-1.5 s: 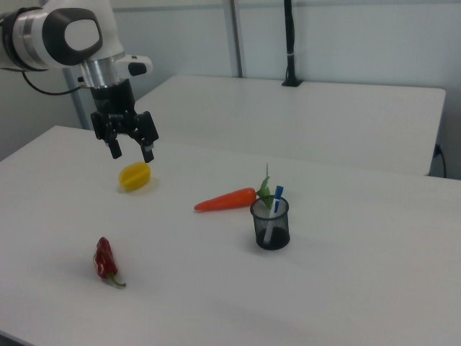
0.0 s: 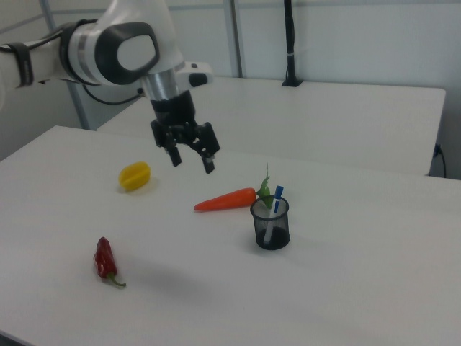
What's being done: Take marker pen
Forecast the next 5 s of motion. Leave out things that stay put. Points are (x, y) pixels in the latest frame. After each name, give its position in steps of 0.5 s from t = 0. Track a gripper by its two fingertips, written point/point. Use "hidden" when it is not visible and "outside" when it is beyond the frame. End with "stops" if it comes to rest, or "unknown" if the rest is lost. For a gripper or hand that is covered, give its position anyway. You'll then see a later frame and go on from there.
blue and white marker pen: (273, 215) (273, 215) (273, 215) (273, 215) (272, 215) (267, 202) (260, 185) (253, 168) (220, 181) (180, 202) (151, 222)
gripper: (210, 171)/(179, 165) (262, 178)/(233, 170) (287, 186)/(260, 176) (291, 193)/(270, 185) (286, 193)/(278, 190) (286, 189)/(280, 187) (290, 152)/(285, 150) (274, 134)/(269, 133) (212, 162)/(207, 161) (169, 184)/(164, 183) (167, 202)/(161, 201)

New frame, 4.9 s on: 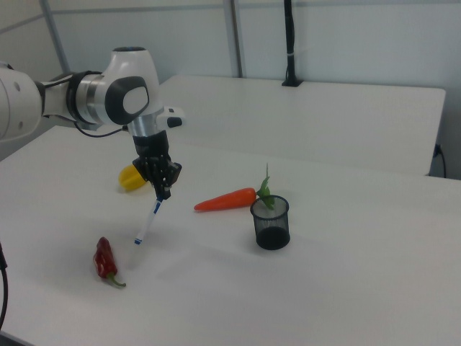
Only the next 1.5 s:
blue and white marker pen: (150, 218) (157, 234) (159, 240) (157, 240)
gripper: (168, 199)/(162, 198) (169, 203)/(160, 201) (178, 198)/(151, 192) (172, 175)/(144, 170)

